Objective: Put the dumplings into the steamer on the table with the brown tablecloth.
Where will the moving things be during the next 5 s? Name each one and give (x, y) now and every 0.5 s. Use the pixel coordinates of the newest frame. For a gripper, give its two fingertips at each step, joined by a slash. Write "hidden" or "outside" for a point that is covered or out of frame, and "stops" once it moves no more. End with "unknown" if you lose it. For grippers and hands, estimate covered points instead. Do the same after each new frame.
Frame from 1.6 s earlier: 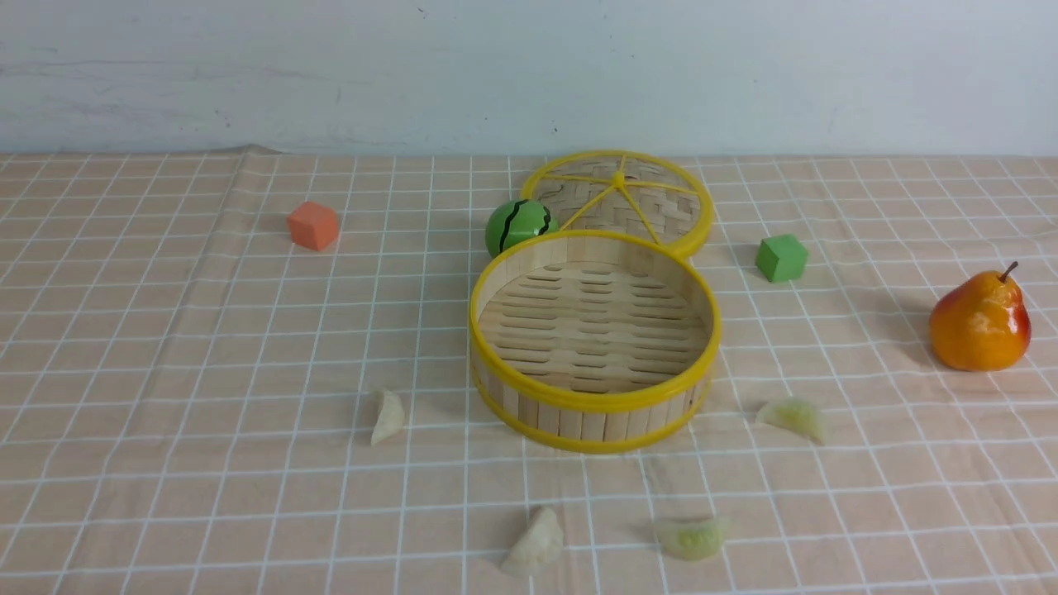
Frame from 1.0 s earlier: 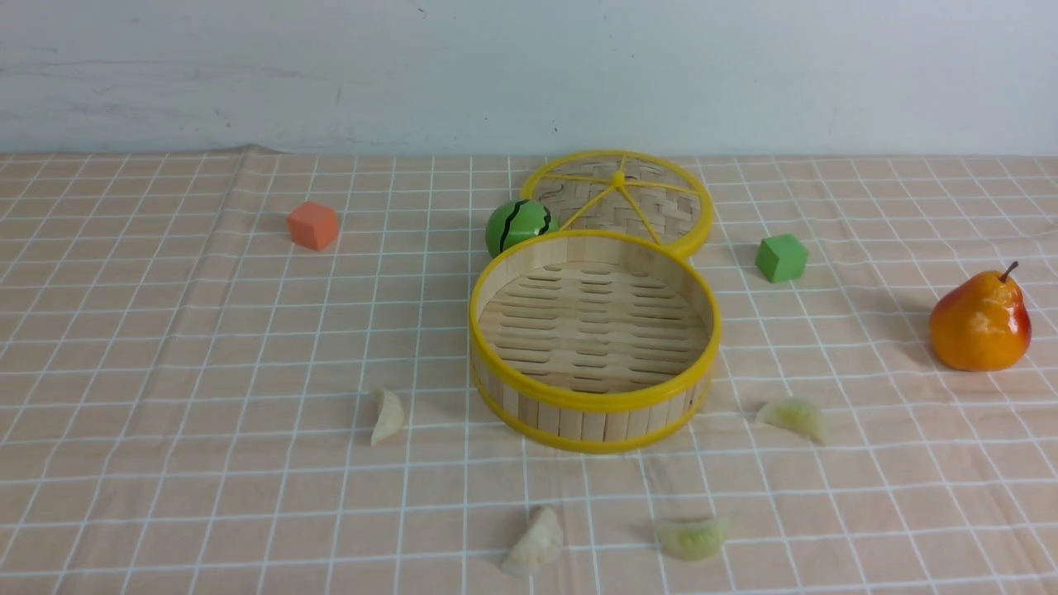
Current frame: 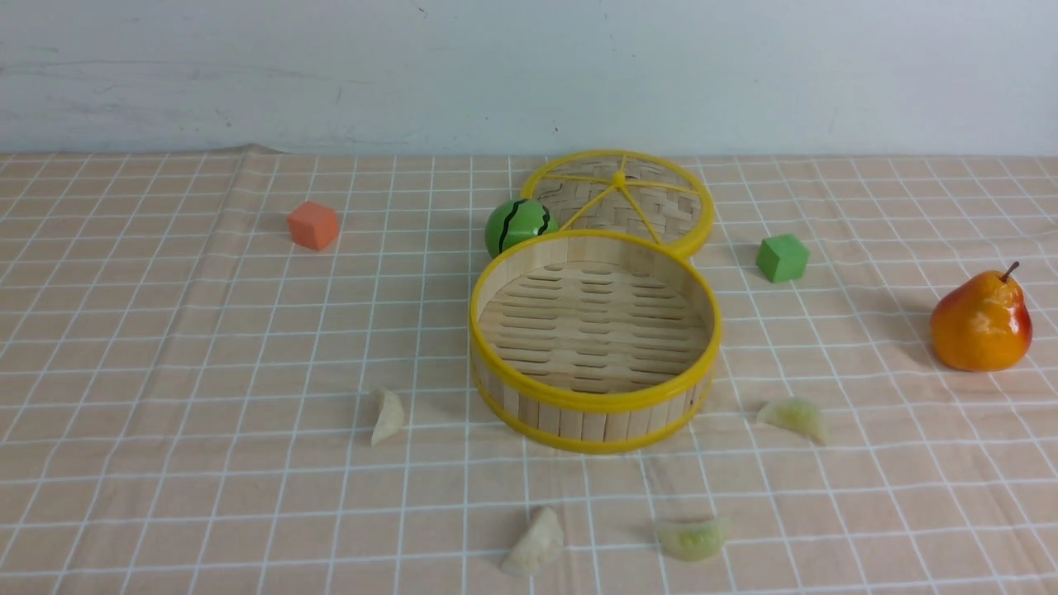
white dumpling: (387, 416) (387, 416) (387, 416) (387, 416) (387, 416) (386, 413) (427, 372) (602, 275) (618, 319) stops
robot's left gripper: outside outside outside/(14, 502) (61, 484)/(61, 484) (308, 390)/(345, 395) (366, 419)/(432, 423) (389, 367)/(415, 370) (620, 262)/(646, 265) (621, 322)/(657, 325) (592, 189)/(675, 194) (490, 426)/(564, 476)
robot's right gripper: outside outside outside (1012, 485)/(1013, 485) outside outside outside outside outside outside outside

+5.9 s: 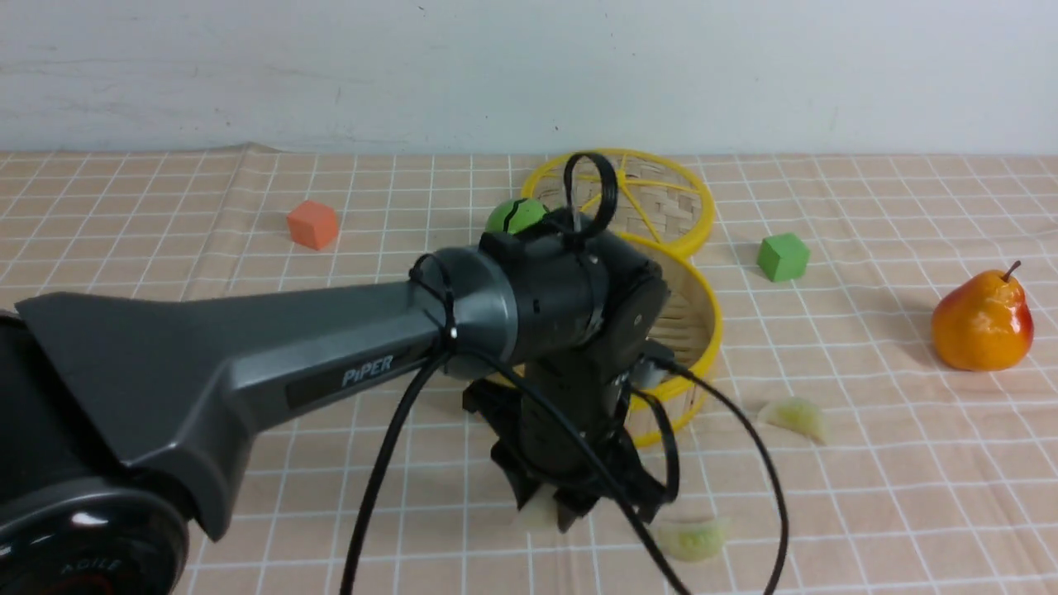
white dumpling: (539, 507) (579, 330) (552, 316) (557, 312) (557, 312) (557, 312) (557, 312) hidden hidden (557, 312) (557, 312)
green dumpling: (694, 537) (694, 537) (694, 537) (694, 537) (694, 537) (694, 537) (681, 514) (617, 398) (575, 337) (567, 356) (565, 360)
robot's left gripper: (533, 504)/(564, 526) (561, 278)/(594, 285) (544, 308)/(584, 314) (502, 80)/(570, 84) (353, 52)/(353, 52) (150, 504)/(150, 504) outside (120, 585)/(120, 585) stops
robot's right gripper: outside outside outside outside (784, 470)/(784, 470) (713, 551)/(713, 510) (686, 556)/(680, 521) (617, 394)/(627, 368) (544, 363)/(565, 350) (559, 307)/(612, 267) (807, 394)/(853, 354)

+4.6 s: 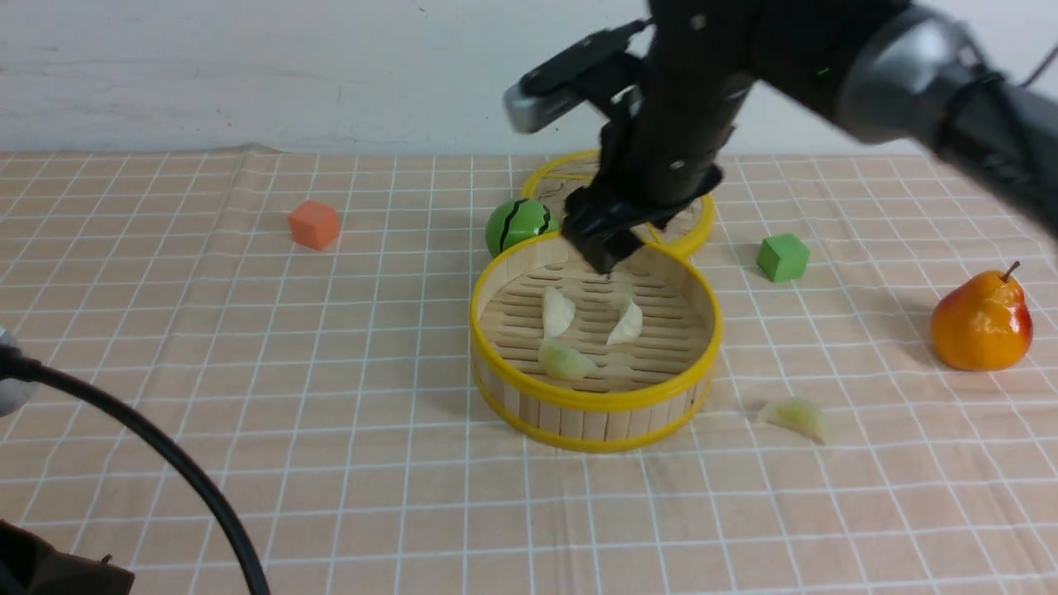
green dumpling: (795, 418) (795, 418) (792, 394) (723, 351) (634, 348) stops
robot's left gripper: outside (116, 591)/(116, 591) outside outside outside outside outside outside stops
robot's right gripper: (593, 267)/(648, 226) (803, 418)/(846, 378) (780, 430)/(800, 408) (687, 295)/(707, 280) (622, 359)/(643, 344) (637, 341)/(670, 320) (724, 190)/(724, 190) (870, 229)/(871, 229) (887, 321)/(888, 320) (1005, 376)/(1005, 376) outside

